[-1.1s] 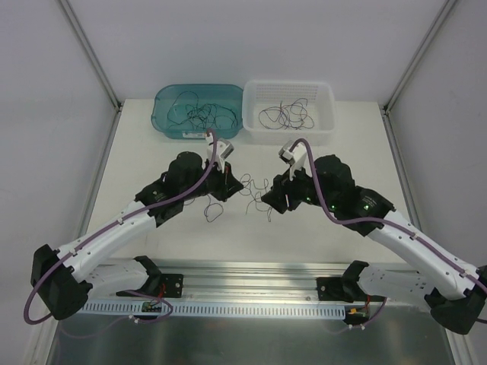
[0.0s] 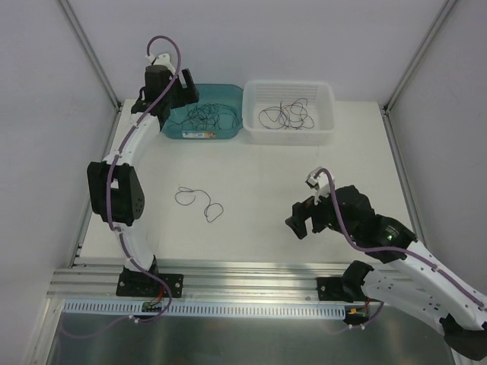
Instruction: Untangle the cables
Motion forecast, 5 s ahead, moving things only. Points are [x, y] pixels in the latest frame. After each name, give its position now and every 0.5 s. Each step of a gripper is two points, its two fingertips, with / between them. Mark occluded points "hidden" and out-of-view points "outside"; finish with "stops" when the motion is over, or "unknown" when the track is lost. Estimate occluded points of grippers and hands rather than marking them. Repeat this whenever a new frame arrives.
thin dark purple cable: [199, 203] [199, 203] [200, 203] [201, 204] [213, 205] [227, 200] [232, 200] [237, 202] [237, 200] [249, 197] [294, 159]
robot's left gripper: [177, 96]/[198, 92] [162, 152]/[188, 145] [171, 201]/[194, 191] [181, 197]/[189, 192] [205, 190]/[206, 190] [223, 184]/[223, 184] [230, 185]/[231, 185] [235, 184]/[236, 184] [236, 184]/[236, 184] [219, 175]/[239, 177] [169, 177]/[195, 174]
robot's right gripper: [287, 220]/[308, 205] [275, 218]/[296, 205] [268, 228]/[288, 215] [265, 231]/[285, 217] [254, 230]/[273, 216] [241, 221]/[258, 206] [233, 207]/[249, 189] [226, 208]/[237, 191] [228, 201]/[229, 198] [236, 203]/[236, 203] [284, 156]/[284, 156]

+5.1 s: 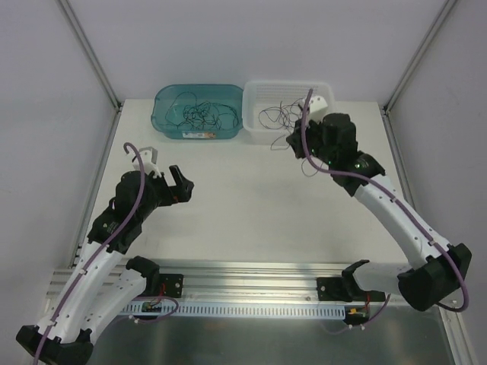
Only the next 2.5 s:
thin dark purple cable: [300, 154] [292, 112] [280, 115] stops
robot's left gripper: [166, 185]/[192, 182] [157, 200]/[185, 198] [153, 198]/[181, 197] [131, 197]/[160, 191] [126, 204]/[156, 199] [126, 206]/[155, 201]
robot's right gripper: [288, 139]/[288, 139] [285, 86]/[296, 84] [302, 103]/[327, 101] [351, 146]/[384, 150] [377, 208]/[411, 214] [363, 216]/[394, 221]

